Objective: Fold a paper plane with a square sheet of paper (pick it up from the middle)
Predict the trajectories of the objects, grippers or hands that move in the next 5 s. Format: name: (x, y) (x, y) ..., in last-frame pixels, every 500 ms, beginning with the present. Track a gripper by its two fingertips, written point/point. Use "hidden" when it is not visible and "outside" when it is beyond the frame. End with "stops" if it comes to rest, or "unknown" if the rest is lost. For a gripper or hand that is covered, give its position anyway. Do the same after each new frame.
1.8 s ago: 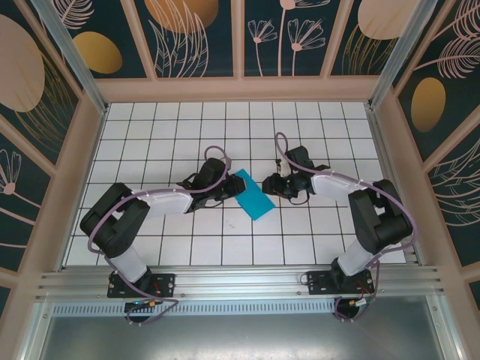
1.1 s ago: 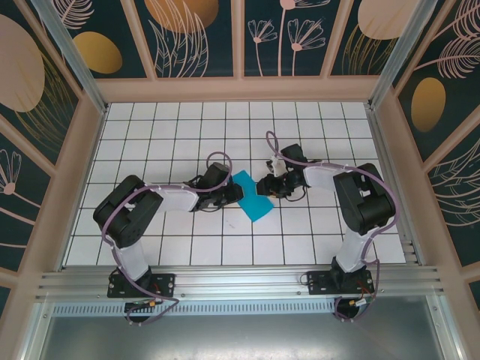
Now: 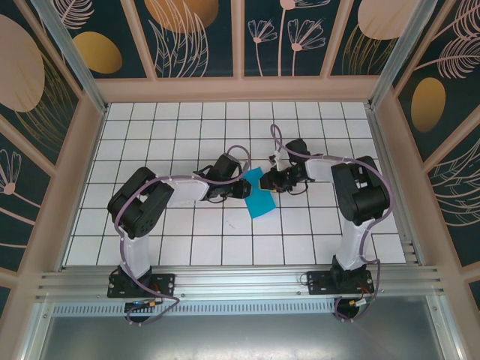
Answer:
blue paper sheet: (257, 193) (254, 197) (252, 200) (252, 201) (252, 200) (253, 198) (253, 196) stops
robot's left gripper: (245, 190)/(249, 190) (242, 187)/(248, 188) (231, 193)/(239, 195) (246, 208)/(257, 215) (256, 213)/(269, 224) (257, 214)/(261, 217) (259, 211)/(259, 212) (252, 212)/(252, 212) (253, 211)/(254, 211) (250, 206)/(250, 206) (246, 204)/(246, 204)
robot's right gripper: (259, 187)/(263, 189) (264, 194)/(264, 194) (261, 196)/(261, 197) (261, 198)/(261, 199) (260, 197)/(261, 198) (260, 196)/(261, 197) (260, 196)/(261, 197) (264, 182)/(269, 185) (250, 182)/(251, 182) (252, 188)/(253, 188) (253, 188)/(253, 188)

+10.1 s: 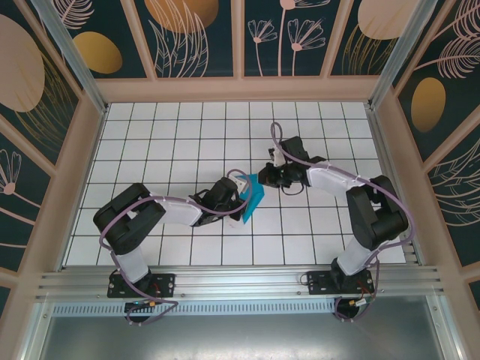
robot's right gripper: (258, 180)/(259, 181) (254, 194)/(254, 195) (257, 200)/(257, 200) (259, 193)/(259, 193) (258, 196)/(259, 197) (259, 191)/(260, 192) (260, 192)/(260, 193) (255, 200)/(255, 200) (254, 201)/(254, 201) (252, 207)/(252, 207) (251, 208)/(251, 208)

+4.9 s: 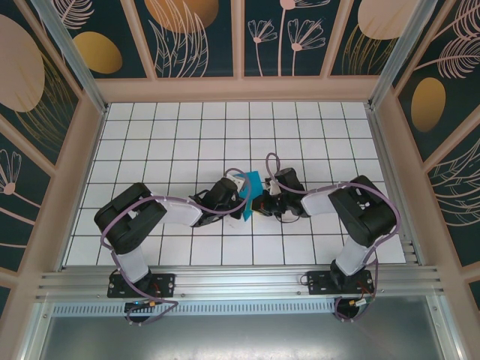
robot's right gripper: (251, 208)/(251, 208) (247, 212)/(247, 212) (246, 214)/(246, 214) (243, 218)/(243, 218) (245, 214)/(246, 215) (247, 217)/(248, 217) (253, 199)/(253, 199) (257, 191)/(257, 192) (259, 194)/(259, 194) (258, 185)/(259, 185) (259, 189)/(259, 189)

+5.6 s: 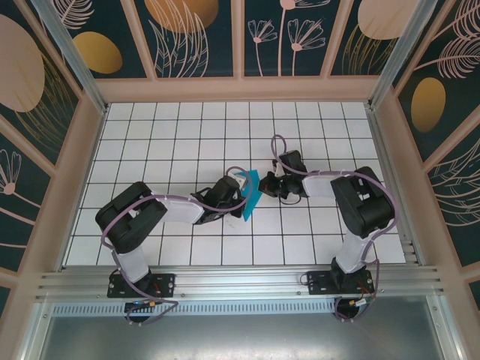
robot's left gripper: (242, 202)/(243, 202) (242, 202)/(243, 202) (237, 199)/(242, 201) (247, 190)/(247, 190) (245, 200)/(246, 200) (244, 201)/(245, 201) (244, 201)/(244, 201) (242, 201)/(243, 201) (243, 201)/(243, 201) (242, 201)/(243, 201) (241, 195)/(243, 195)
robot's right gripper: (259, 188)/(259, 189) (257, 186)/(258, 187) (254, 194)/(255, 194) (254, 194)/(255, 194) (253, 191)/(254, 192) (250, 196)/(250, 196) (251, 202)/(251, 203) (250, 210)/(251, 210) (244, 214)/(244, 215) (240, 218)/(241, 218) (248, 200)/(252, 201)

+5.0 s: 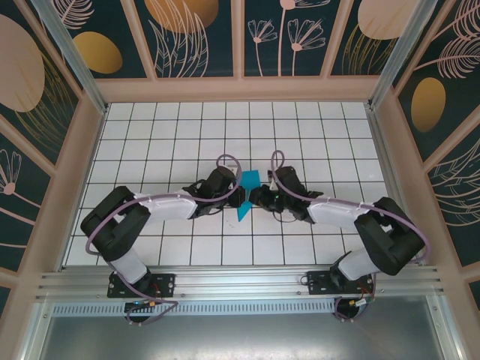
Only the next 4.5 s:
robot's left gripper: (241, 194)/(243, 194) (240, 188)/(241, 188) (238, 196)/(239, 196) (238, 197)/(238, 197) (238, 197)/(238, 197) (237, 198)/(238, 198) (237, 197)/(238, 198) (234, 193)/(239, 194) (240, 199)/(249, 201) (239, 203)/(249, 206)
robot's right gripper: (249, 198)/(253, 200) (258, 185)/(264, 187) (255, 186)/(261, 189) (255, 186)/(261, 189) (255, 187)/(261, 191) (257, 188)/(264, 191) (252, 192)/(259, 195) (254, 191)/(254, 191) stops

